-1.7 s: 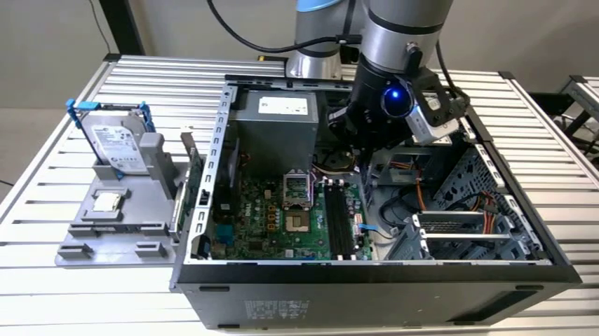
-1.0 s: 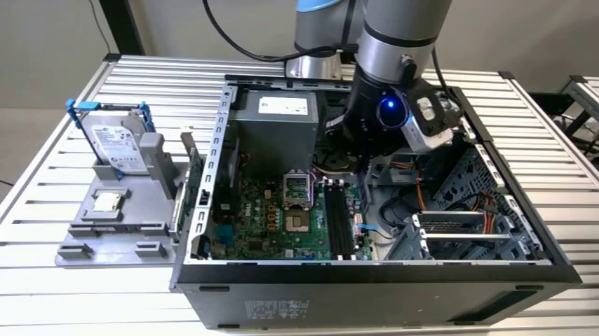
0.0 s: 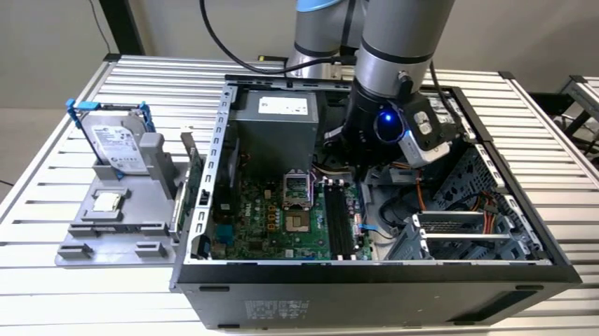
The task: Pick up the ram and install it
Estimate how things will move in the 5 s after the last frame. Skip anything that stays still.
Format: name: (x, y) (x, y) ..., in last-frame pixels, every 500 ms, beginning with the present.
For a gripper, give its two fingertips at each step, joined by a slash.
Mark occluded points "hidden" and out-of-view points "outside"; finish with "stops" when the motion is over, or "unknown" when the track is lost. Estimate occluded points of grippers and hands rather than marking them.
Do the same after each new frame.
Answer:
RAM stick: (359, 189) (359, 192) (358, 196) (358, 198) (357, 200) (356, 203) (354, 205) (353, 207) (352, 209) stops
gripper: (357, 177)/(357, 177) (357, 181)/(357, 181) (357, 185)/(357, 185) (356, 187)/(356, 187) (356, 190)/(356, 190) (355, 191)/(355, 191) (354, 193)/(354, 193) (353, 196)/(353, 196) (353, 197)/(353, 197) stops

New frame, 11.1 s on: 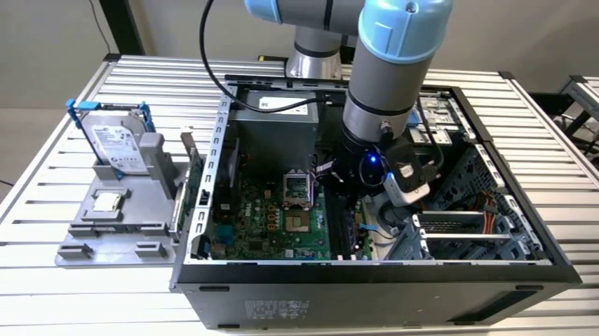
gripper: (348, 205)/(348, 205) (348, 206)/(348, 206) (348, 206)/(348, 206) (347, 207)/(347, 207) (347, 208)/(347, 208) (347, 208)/(347, 208) (373, 204)/(323, 204) (373, 203)/(323, 204) (375, 200)/(324, 200) (377, 195)/(324, 194) (377, 193)/(325, 193)

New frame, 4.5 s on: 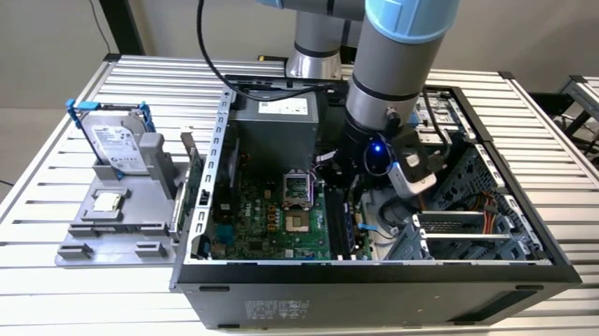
gripper: (377, 195)/(324, 194) (377, 193)/(325, 193) (378, 192)/(325, 191) (350, 196)/(350, 196) stops

